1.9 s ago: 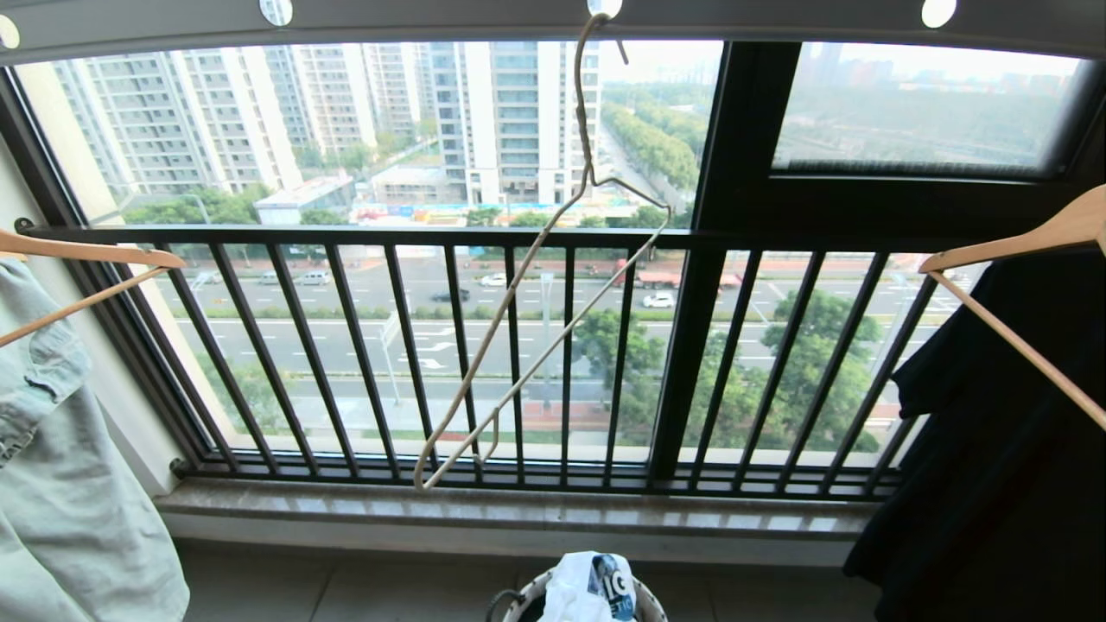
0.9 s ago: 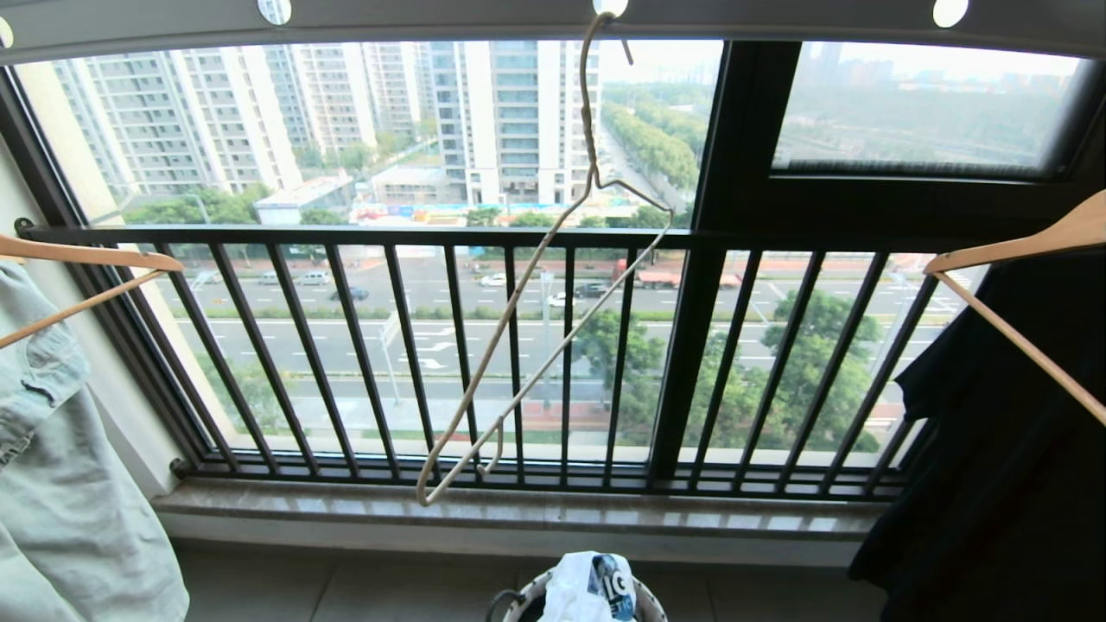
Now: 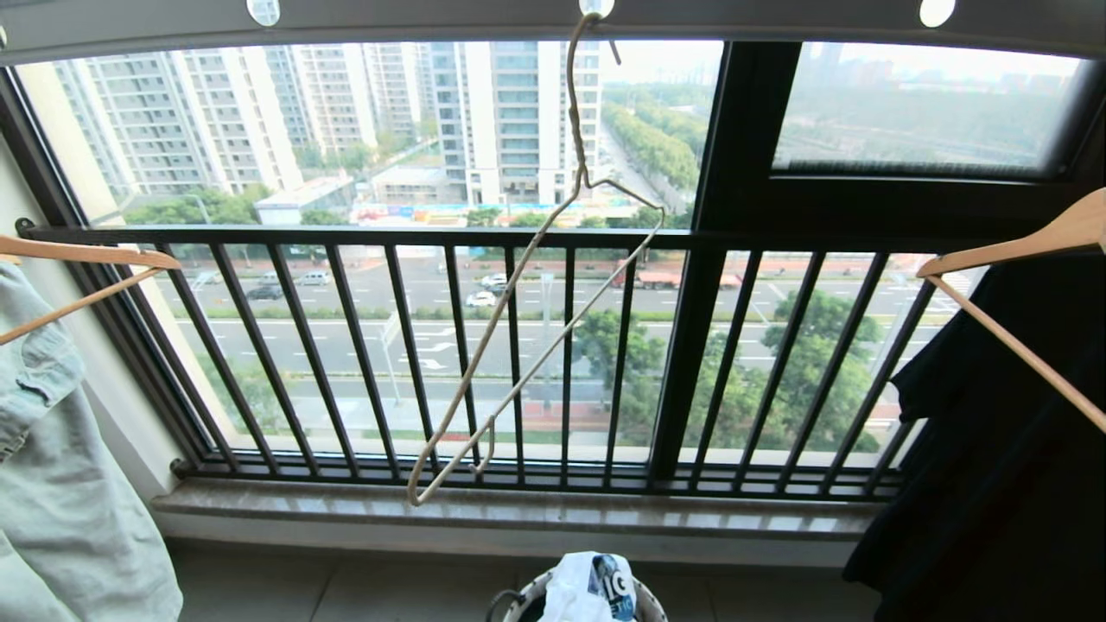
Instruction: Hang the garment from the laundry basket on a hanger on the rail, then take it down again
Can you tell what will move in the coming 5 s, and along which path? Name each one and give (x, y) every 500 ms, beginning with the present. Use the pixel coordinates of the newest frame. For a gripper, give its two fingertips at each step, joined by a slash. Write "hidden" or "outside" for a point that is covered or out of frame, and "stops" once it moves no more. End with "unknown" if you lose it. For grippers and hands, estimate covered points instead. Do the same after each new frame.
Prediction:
beige wire hanger: (534, 289) (531, 287) (548, 287) (546, 291) (542, 293) (539, 293) (537, 293) (542, 291) (557, 286) (571, 276) (551, 264)
robot's left gripper: outside outside (111, 357)/(114, 359) (333, 325)/(335, 326) (381, 315)/(384, 316) (408, 325)/(476, 350) (434, 310)/(534, 353) (464, 286)/(575, 330) (502, 292)/(560, 315) (525, 304)/(533, 307) (513, 293)/(520, 295)

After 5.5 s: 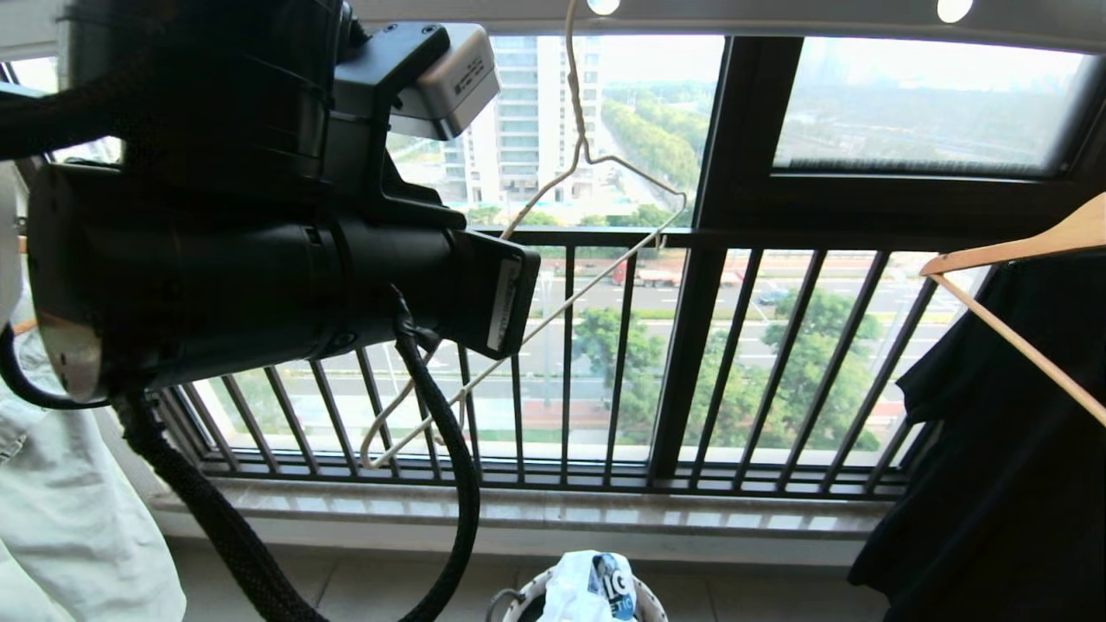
beige wire hanger: (532, 254) (513, 258) (487, 251) (437, 262) (398, 359) (428, 434) (466, 481) (476, 493) (471, 487) stops
robot's left gripper: (496, 281)/(503, 283) (481, 288)/(489, 291) (453, 283)/(461, 286) (403, 292)/(412, 296) (312, 422)/(319, 427) (309, 528)/(314, 537) (330, 562)/(335, 572) (340, 568)/(345, 577) stops

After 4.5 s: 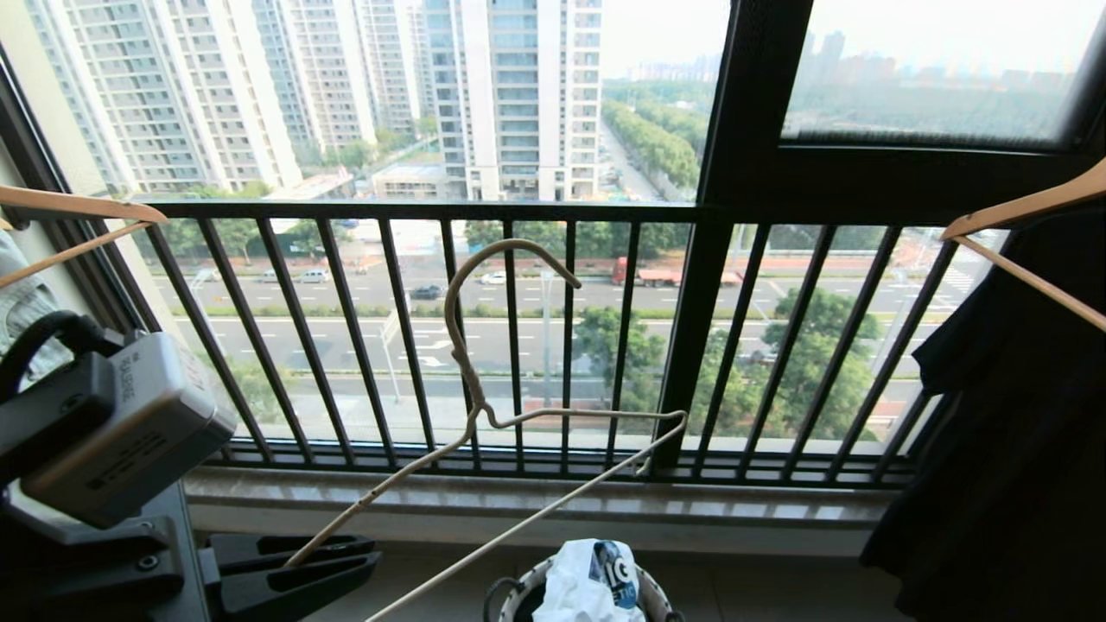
beige wire hanger: (472, 487) (470, 486) (467, 482) (462, 472) (459, 458) (451, 450) (453, 455) stops
white T-shirt with blue print: (589, 598) (589, 591) (590, 579) (592, 565) (593, 550) (596, 532) (598, 524) (598, 523) (598, 519) (599, 510) (603, 496)
robot's left gripper: (341, 561)/(346, 571) (340, 559)/(345, 569) (336, 555)/(341, 564) (334, 548)/(339, 558) (334, 540)/(339, 549) (331, 531)/(336, 539) (332, 534)/(337, 543) stops

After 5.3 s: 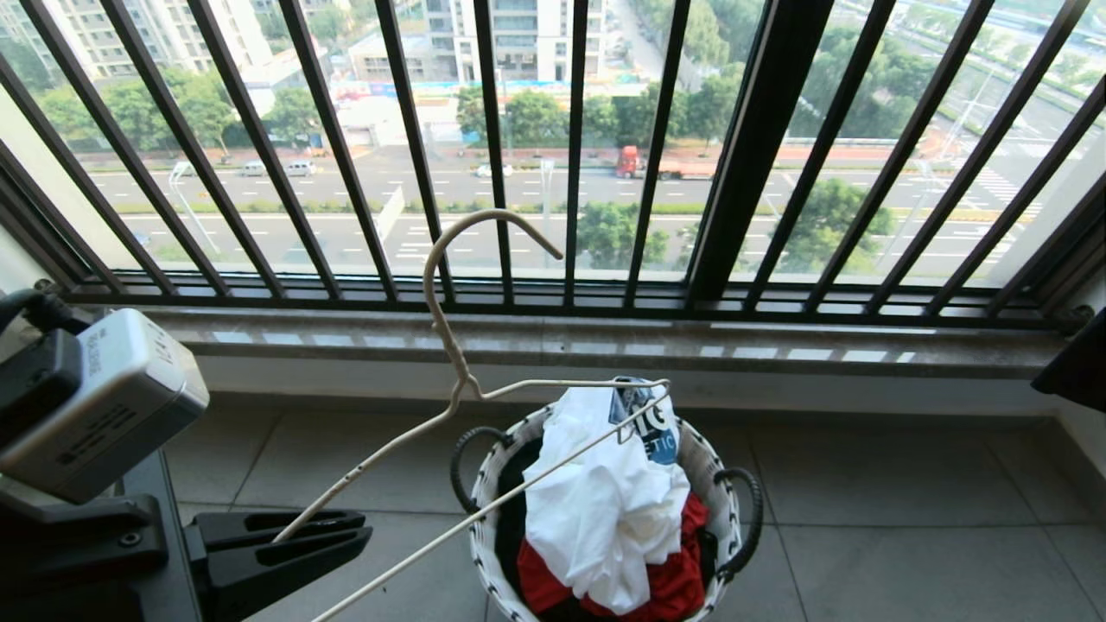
beige wire hanger: (451, 460) (449, 458) (448, 456) (424, 442) (352, 387) (325, 363) (302, 339) (281, 316) (270, 303) (263, 295) (258, 292)
white T-shirt with blue print: (605, 489) (607, 476) (610, 465) stops
robot's left gripper: (332, 541)/(337, 549) (329, 541)/(334, 550) (330, 541)/(335, 550) (313, 534)/(317, 543) (283, 444)/(289, 449) (255, 427)/(261, 432) (225, 408)/(232, 413) (216, 388)/(223, 393) (201, 372)/(209, 377) (196, 365)/(203, 369) (194, 365)/(202, 369)
robot's right gripper: outside outside outside outside outside outside outside (928, 459)/(929, 458) (731, 422)/(732, 422) (622, 403)/(636, 399) (590, 395)/(650, 380)

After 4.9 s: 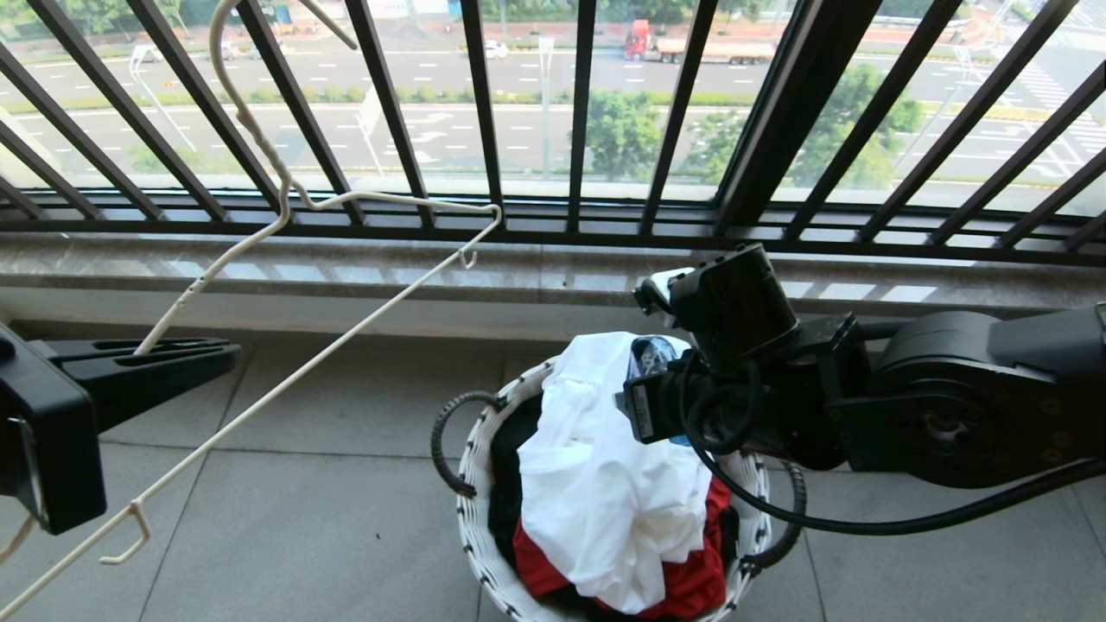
beige wire hanger: (257, 292) (261, 295) (257, 294) (259, 296) (263, 299) (267, 303) (278, 313) (288, 318) (294, 321) (282, 308) (282, 308)
white T-shirt with blue print: (613, 461) (613, 461) (613, 461) (620, 470) (639, 483) (695, 501) (676, 501) (653, 504) (632, 506) stops
robot's left gripper: (193, 364)/(201, 368) (195, 368)/(203, 372) (193, 367)/(200, 372) (193, 368)/(200, 373) (196, 373)/(204, 377) (198, 375)/(206, 379) (210, 383)/(217, 388) (217, 381)/(224, 386) (231, 384)/(238, 388) (217, 375)/(225, 380) (218, 377)/(226, 381)
robot's right gripper: (595, 398)/(651, 384) (576, 409)/(651, 389) (588, 434)/(649, 410) (635, 444)/(637, 443) (673, 501)/(675, 500) (790, 540)/(790, 538) (731, 533)/(732, 531) (692, 613)/(693, 610) outside outside/(613, 577) (563, 525)/(629, 472)

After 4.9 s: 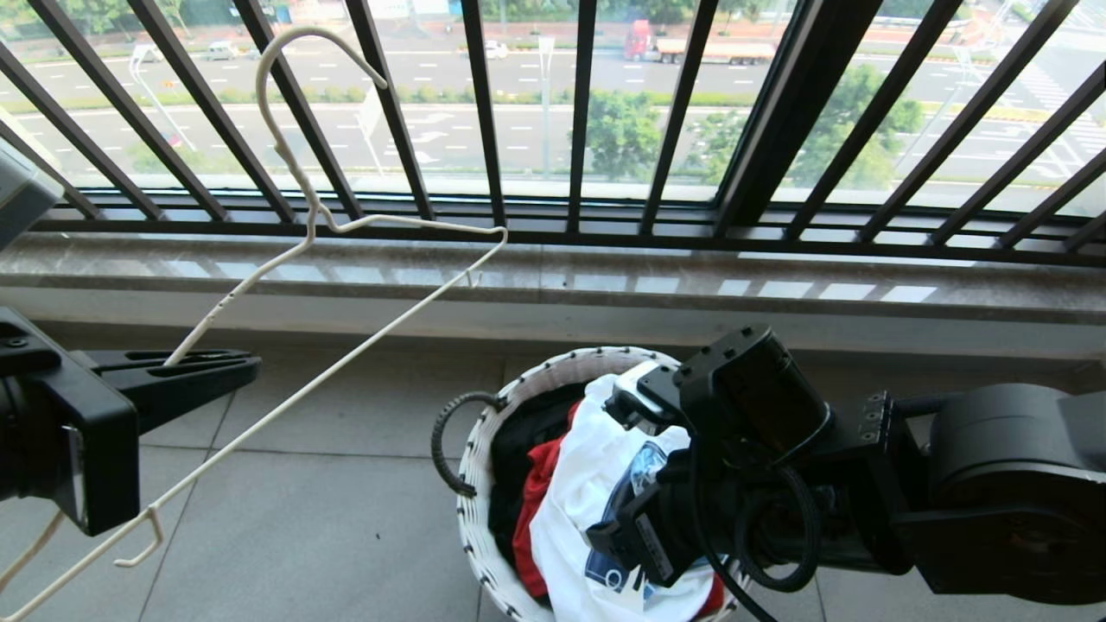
beige wire hanger: (282, 308) (287, 313) (292, 318) (301, 328) (316, 350) (323, 359) (317, 353) (310, 346) (288, 330) (291, 334) (299, 340)
white T-shirt with blue print: (626, 503) (627, 502) (628, 501) (629, 501) (629, 501) (629, 501) (630, 505) (627, 510) (629, 511) (644, 513) (655, 517)
robot's left gripper: (217, 376)/(225, 381) (234, 383)/(241, 387) (238, 381)/(246, 386) (245, 394)/(252, 398) (256, 408)/(264, 412) (260, 414)/(267, 419) (256, 411)/(263, 416) (248, 407)/(255, 411) (222, 392)/(229, 397) (223, 395)/(230, 399) (240, 402)/(248, 407)
robot's right gripper: (559, 537)/(628, 480) (605, 455)/(626, 443) (609, 415)/(618, 412) (586, 403)/(642, 383) (593, 399)/(660, 367) (606, 397)/(680, 359) (643, 432)/(723, 387) (636, 496)/(728, 461) (634, 532)/(719, 508) (734, 581)/(738, 579) (778, 619)/(780, 618)

